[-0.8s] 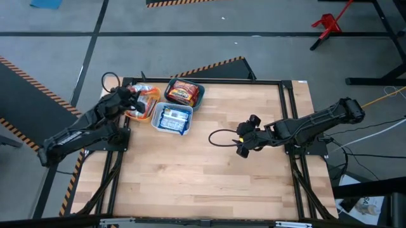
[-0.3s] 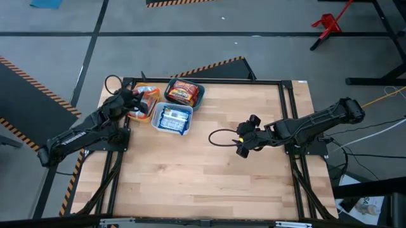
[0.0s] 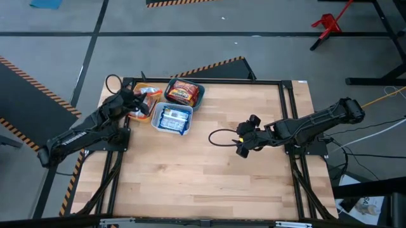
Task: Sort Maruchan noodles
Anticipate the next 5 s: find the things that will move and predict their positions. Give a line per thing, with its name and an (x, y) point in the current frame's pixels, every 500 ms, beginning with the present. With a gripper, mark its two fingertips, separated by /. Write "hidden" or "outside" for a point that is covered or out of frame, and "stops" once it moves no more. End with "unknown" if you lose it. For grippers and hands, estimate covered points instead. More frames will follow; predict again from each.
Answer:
robot's left gripper: (147, 93)/(147, 93) (147, 93)/(147, 93) (148, 94)/(148, 94) (144, 91)/(146, 92) (152, 87)/(154, 89) (156, 95)/(154, 97) (149, 100)/(147, 103) (157, 95)/(157, 98) (151, 102)/(152, 105) (160, 118)/(160, 121) (160, 119)/(160, 121)
robot's right gripper: (232, 139)/(237, 129) (232, 139)/(237, 128) (232, 139)/(237, 128) (233, 139)/(238, 129) (233, 140)/(238, 129) (226, 139)/(229, 127) (237, 118)/(241, 104) (255, 124)/(256, 112) (252, 125)/(253, 116) (249, 131)/(250, 122) (248, 132)/(250, 123)

